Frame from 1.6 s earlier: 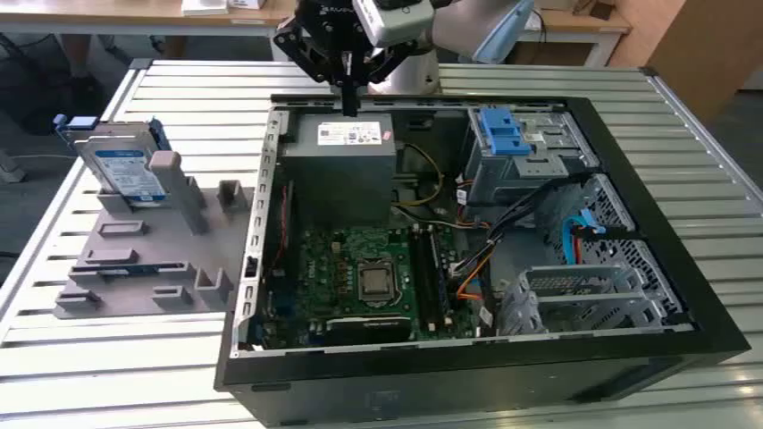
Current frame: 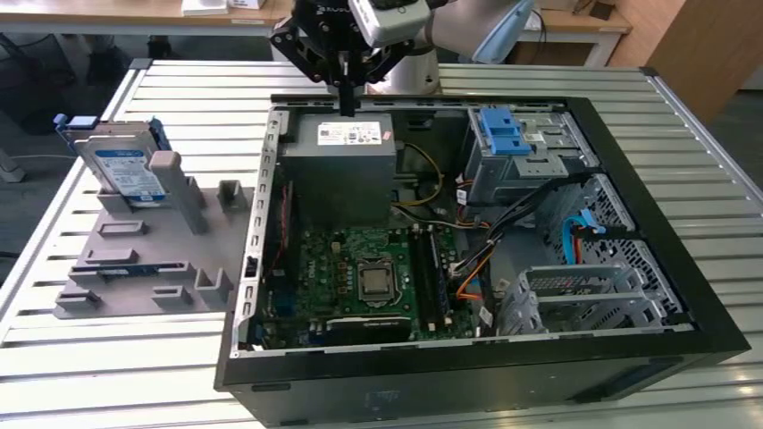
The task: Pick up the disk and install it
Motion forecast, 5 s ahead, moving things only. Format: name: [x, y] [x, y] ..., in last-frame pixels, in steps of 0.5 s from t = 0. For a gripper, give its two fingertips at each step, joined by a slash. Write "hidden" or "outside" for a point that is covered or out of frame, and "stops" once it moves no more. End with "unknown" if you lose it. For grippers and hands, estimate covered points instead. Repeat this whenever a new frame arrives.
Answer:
gripper: [349, 114]/[348, 114] [345, 114]/[345, 114] [344, 114]/[344, 114] [343, 114]/[343, 114] [341, 114]/[340, 114] [338, 115]/[338, 115] stops

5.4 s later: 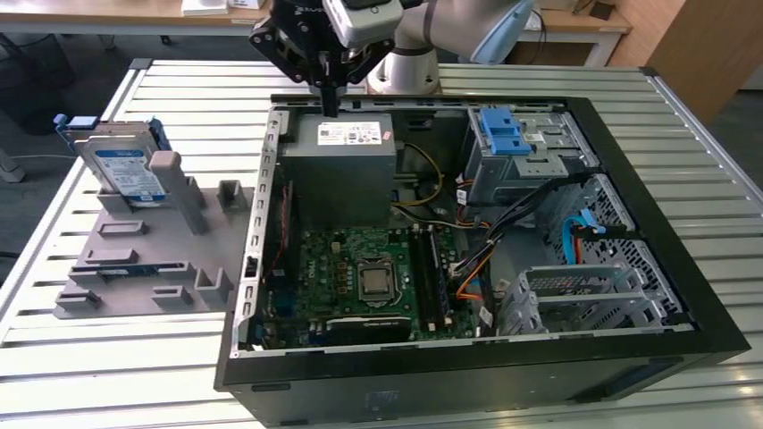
gripper: [332, 115]/[332, 115] [332, 115]/[331, 115] [331, 115]/[330, 115] [323, 115]/[323, 115] [317, 115]/[316, 115] [314, 116]/[313, 116] [310, 116]/[310, 116] [308, 116]/[308, 116] stops

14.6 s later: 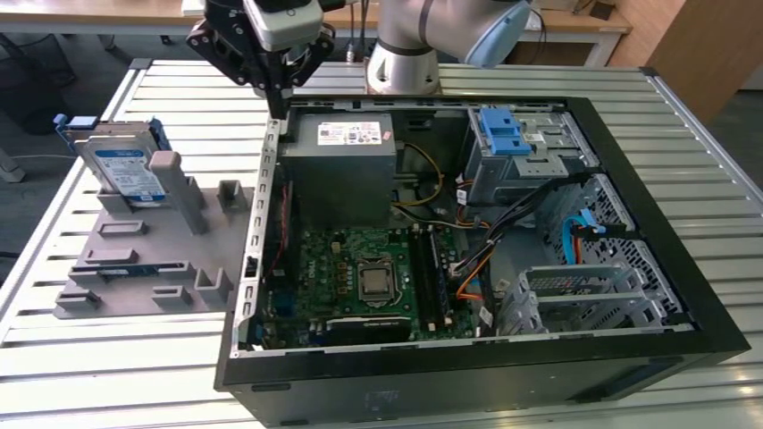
gripper: [282, 117]/[282, 117] [281, 117]/[281, 117] [280, 118]/[280, 118] [279, 118]/[278, 118] [277, 118]/[277, 118] [276, 118]/[275, 118] [275, 118]/[274, 118] [270, 119]/[269, 119] stops

